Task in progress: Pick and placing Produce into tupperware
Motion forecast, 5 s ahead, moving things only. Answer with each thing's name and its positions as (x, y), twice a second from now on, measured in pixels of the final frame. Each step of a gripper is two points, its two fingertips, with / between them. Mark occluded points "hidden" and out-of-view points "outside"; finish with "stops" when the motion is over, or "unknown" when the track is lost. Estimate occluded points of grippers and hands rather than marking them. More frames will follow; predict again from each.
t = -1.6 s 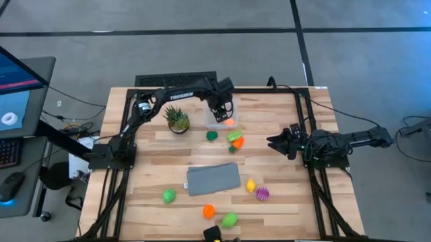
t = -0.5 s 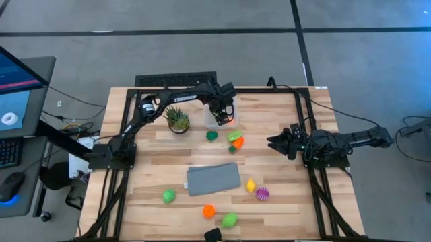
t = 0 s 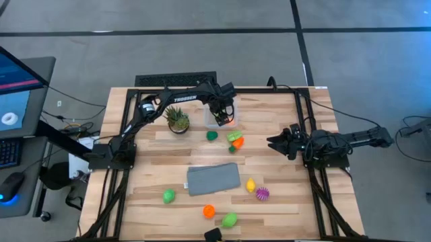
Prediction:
robot's left gripper: (218, 110)/(222, 119) (220, 102)/(223, 111) (208, 97)/(211, 107) (192, 89)/(197, 102) (170, 113)/(176, 126) (160, 141)/(168, 151) (151, 139)/(159, 147) (148, 136)/(156, 144) stops
robot's right gripper: (268, 145)/(267, 139) (268, 145)/(267, 139) (268, 146)/(267, 139) (268, 146)/(267, 139) (268, 145)/(267, 139) (269, 142)/(268, 135) (263, 150)/(263, 143) (247, 149)/(250, 138) (241, 150)/(241, 138) stops

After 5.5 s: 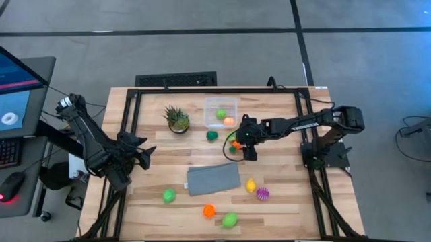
orange toy carrot: (237, 144) (237, 144) (237, 144) (237, 145) (236, 148) (235, 149) (235, 150) (235, 150) (234, 150) (233, 148) (232, 133)
robot's right gripper: (239, 149)/(239, 139) (239, 149)/(239, 138) (239, 149)/(237, 139) (240, 151)/(238, 140) (235, 152)/(234, 141) (235, 153)/(233, 143) (235, 154)/(233, 145) (235, 154)/(234, 146) (234, 154)/(234, 147) (233, 152)/(233, 146) (231, 135)/(232, 129)

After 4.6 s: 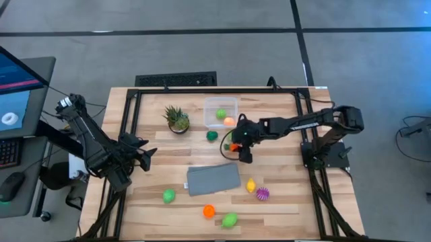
orange toy carrot: (233, 147) (232, 129) (230, 112) (230, 103) (226, 100) (222, 100) (224, 105) (225, 107) stops
robot's right gripper: (233, 150)/(233, 143) (230, 130)/(231, 124) (229, 114)/(231, 108) (229, 106)/(232, 100) (222, 103)/(225, 98) (219, 104)/(222, 100) (223, 109)/(227, 104) stops

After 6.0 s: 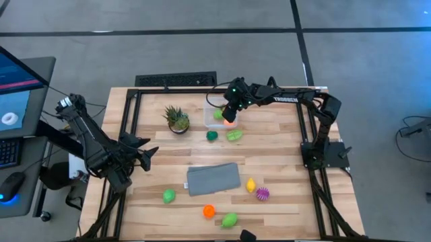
robot's right gripper: (223, 112)/(227, 105) (226, 115)/(230, 108) (229, 114)/(232, 107) (238, 125)/(239, 117) (242, 133)/(244, 126) (239, 136)/(241, 127) (237, 135)/(239, 127) (237, 135)/(239, 127) (237, 138)/(238, 130) stops

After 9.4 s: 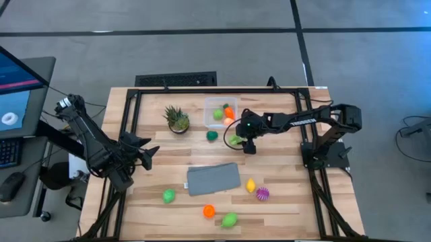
oblong light green toy vegetable: (236, 140) (238, 140) (224, 139) stops
robot's right gripper: (237, 144)/(236, 132) (236, 146)/(236, 135) (229, 146)/(229, 135) (228, 147)/(229, 136) (226, 146)/(230, 137) (223, 143)/(227, 134) stops

